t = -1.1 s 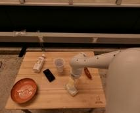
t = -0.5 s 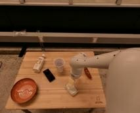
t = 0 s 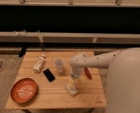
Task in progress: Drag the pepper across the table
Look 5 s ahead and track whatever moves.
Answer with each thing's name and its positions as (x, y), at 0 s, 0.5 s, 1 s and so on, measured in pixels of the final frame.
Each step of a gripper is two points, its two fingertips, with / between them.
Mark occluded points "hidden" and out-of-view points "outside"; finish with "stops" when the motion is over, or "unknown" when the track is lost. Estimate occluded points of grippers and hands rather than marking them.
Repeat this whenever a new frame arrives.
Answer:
red chili pepper: (88, 73) (88, 73) (88, 73) (88, 73) (88, 73) (88, 73) (88, 73) (88, 73) (87, 73) (85, 74) (86, 79)
robot's right gripper: (70, 87)/(77, 76) (70, 87)/(77, 76) (70, 87)/(77, 76) (70, 87)/(78, 76) (76, 82)/(84, 72) (84, 78)/(94, 70) (85, 79)/(95, 71) (86, 78)/(92, 74) (89, 77)/(89, 76) (86, 78)/(87, 77) (86, 82)/(87, 81)

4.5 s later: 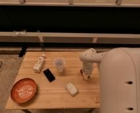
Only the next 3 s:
red chili pepper: (85, 74) (86, 79) (87, 83) (88, 88) (90, 94) (92, 99) (93, 101)
robot's right gripper: (86, 78)/(87, 77) (86, 82)/(87, 81) (89, 87)/(90, 87) (90, 93)/(91, 93) (92, 101)/(93, 100) (91, 109)/(99, 103) (90, 111)/(103, 103)

